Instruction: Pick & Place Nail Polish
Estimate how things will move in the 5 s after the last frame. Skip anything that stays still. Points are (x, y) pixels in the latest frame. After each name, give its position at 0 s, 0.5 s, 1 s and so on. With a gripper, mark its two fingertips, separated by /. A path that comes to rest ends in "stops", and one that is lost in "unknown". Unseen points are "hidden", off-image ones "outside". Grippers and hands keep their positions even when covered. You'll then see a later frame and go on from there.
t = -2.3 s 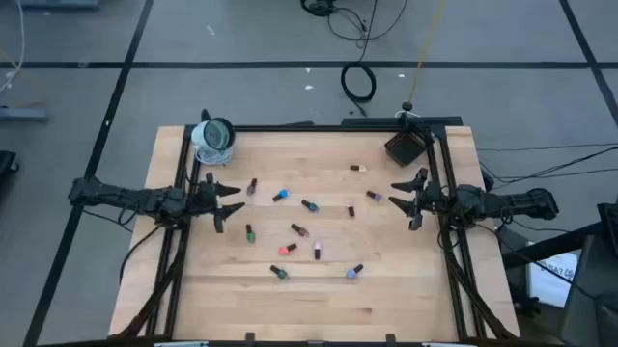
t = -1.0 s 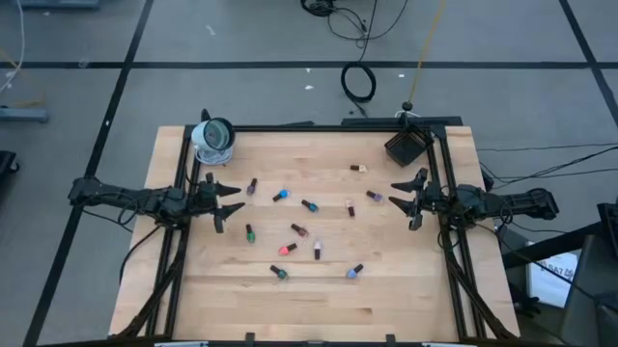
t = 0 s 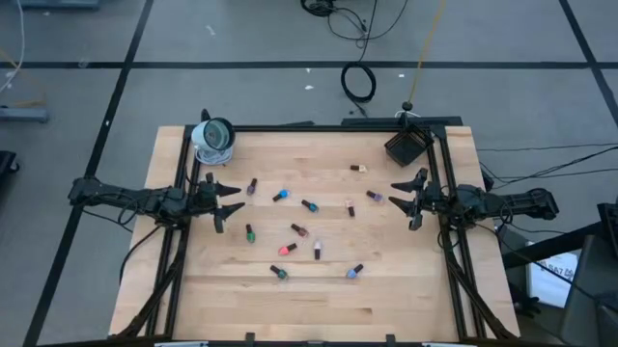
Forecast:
robot's left gripper: (243, 191)/(246, 204) (243, 191)/(246, 204) (243, 191)/(246, 204) (240, 182)/(244, 196) (242, 185)/(245, 199) (238, 175)/(246, 185) (251, 169)/(262, 175) (250, 176)/(260, 182) (246, 177)/(256, 183) (245, 182)/(255, 188) (237, 184)/(247, 191)

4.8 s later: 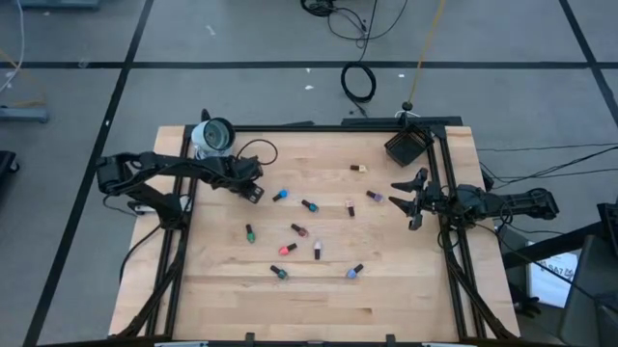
purple nail polish bottle: hidden hidden hidden hidden (299, 180) (314, 175) (331, 176) (341, 183) (342, 190) stops
robot's left gripper: (237, 185)/(248, 191) (238, 185)/(248, 191) (244, 186)/(246, 188) (263, 181)/(265, 182) (302, 178)/(302, 180) (320, 174)/(319, 176) (335, 167)/(334, 169) (345, 187)/(344, 189) stops
robot's right gripper: (388, 199)/(390, 188) (388, 199)/(390, 188) (388, 199)/(390, 188) (388, 199)/(390, 188) (388, 199)/(390, 187) (388, 198)/(390, 187) (390, 189)/(393, 179) (384, 193)/(387, 184) (373, 198)/(377, 183) (346, 199)/(351, 181) (330, 201)/(334, 184)

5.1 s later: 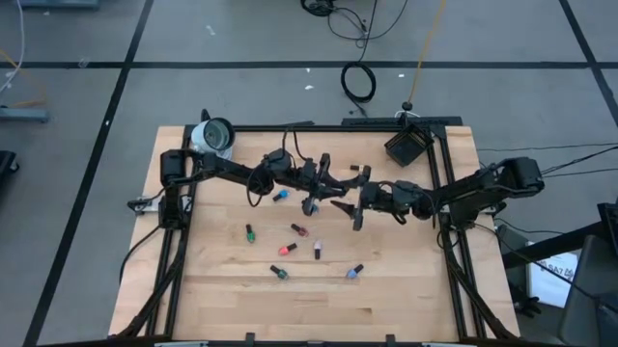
purple nail polish bottle: (342, 191) (341, 192) (340, 192) (347, 183) (379, 158) hidden hidden hidden hidden hidden hidden
robot's left gripper: (347, 191)/(347, 193) (347, 190)/(346, 193) (349, 186)/(346, 195) (349, 173)/(347, 187) (329, 155)/(334, 170) (322, 159)/(327, 173) (321, 158)/(327, 172) (314, 160)/(319, 174) (272, 189)/(279, 202) (243, 226)/(257, 230) (240, 230)/(255, 231)
robot's right gripper: (330, 200)/(334, 184) (331, 196)/(332, 190) (331, 197)/(332, 191) (338, 188)/(340, 183) (374, 155)/(378, 152) (400, 145)/(405, 143) (398, 147)/(407, 144) (388, 138)/(396, 132) (372, 185)/(370, 173) stops

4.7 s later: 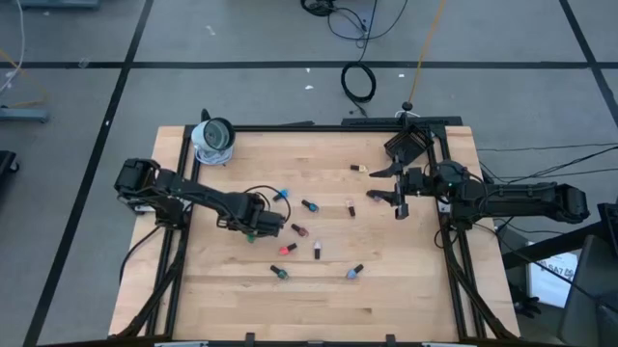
green nail polish bottle: (250, 233) (250, 233) (249, 233) (249, 233) (250, 232) (250, 233) (250, 232) (255, 227) (285, 206) (315, 185) (326, 181)
robot's left gripper: (240, 224)/(255, 227) (240, 230)/(255, 230) (242, 226)/(253, 226) (249, 225)/(251, 225) (249, 224)/(253, 225) (244, 229)/(255, 231) (244, 229)/(252, 231) (250, 223)/(253, 224) (290, 193)/(291, 195) (325, 180)/(325, 183) (332, 179)/(332, 182)
robot's right gripper: (370, 189)/(370, 175) (370, 189)/(370, 175) (370, 189)/(370, 175) (370, 189)/(370, 175) (370, 189)/(370, 175) (370, 189)/(370, 175) (370, 189)/(370, 175) (370, 189)/(370, 175) (368, 191)/(368, 178) (351, 187)/(352, 175) (325, 192)/(326, 174)

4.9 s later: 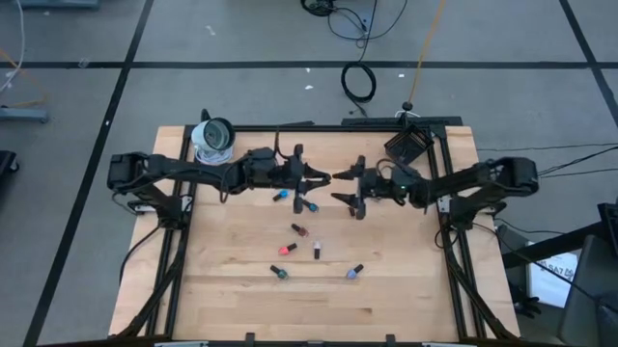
green nail polish bottle: (325, 180) (327, 182) (328, 185) (342, 173) (357, 161) (368, 151) hidden hidden hidden hidden hidden
robot's left gripper: (330, 178)/(330, 181) (333, 181)/(333, 184) (333, 184)/(333, 186) (333, 177)/(333, 186) (318, 152)/(325, 171) (288, 150)/(300, 164) (285, 147)/(298, 159) (285, 147)/(298, 159) (280, 164)/(290, 178) (272, 193)/(281, 206) (270, 191)/(279, 205)
robot's right gripper: (329, 192)/(330, 176) (322, 191)/(323, 174) (323, 193)/(322, 185) (323, 191)/(323, 185) (327, 183)/(328, 178) (379, 146)/(384, 142) (399, 150)/(404, 148) (398, 152)/(407, 148) (384, 146)/(389, 140) (371, 171)/(372, 161) (369, 180)/(369, 170)

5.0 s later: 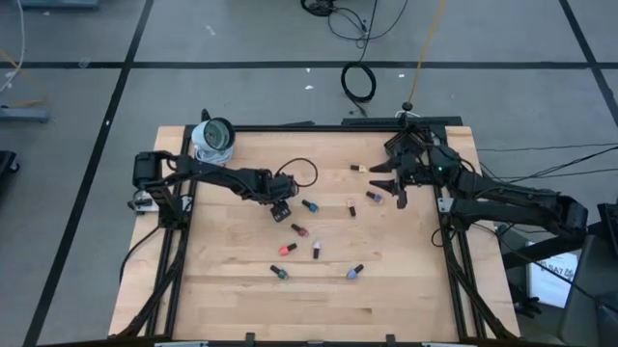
bright blue nail polish bottle: hidden hidden hidden hidden (310, 183) (322, 180) (322, 180) (323, 180) (323, 180) (326, 176) (329, 172)
robot's left gripper: (270, 191)/(279, 205) (270, 197)/(276, 205) (272, 198)/(273, 200) (279, 183)/(279, 185) (312, 177)/(312, 179) (316, 175)/(316, 177) (317, 175)/(317, 177) (319, 176)/(319, 178) (319, 177)/(319, 179) (320, 178)/(320, 181) (319, 176)/(323, 189)
robot's right gripper: (369, 180)/(369, 170) (370, 180)/(370, 169) (370, 180)/(370, 169) (364, 177)/(365, 168) (347, 181)/(348, 174) (332, 186)/(334, 174) (319, 186)/(320, 175) (316, 186)/(317, 175) (316, 184)/(317, 178) (316, 182)/(317, 179) (320, 179)/(320, 176)

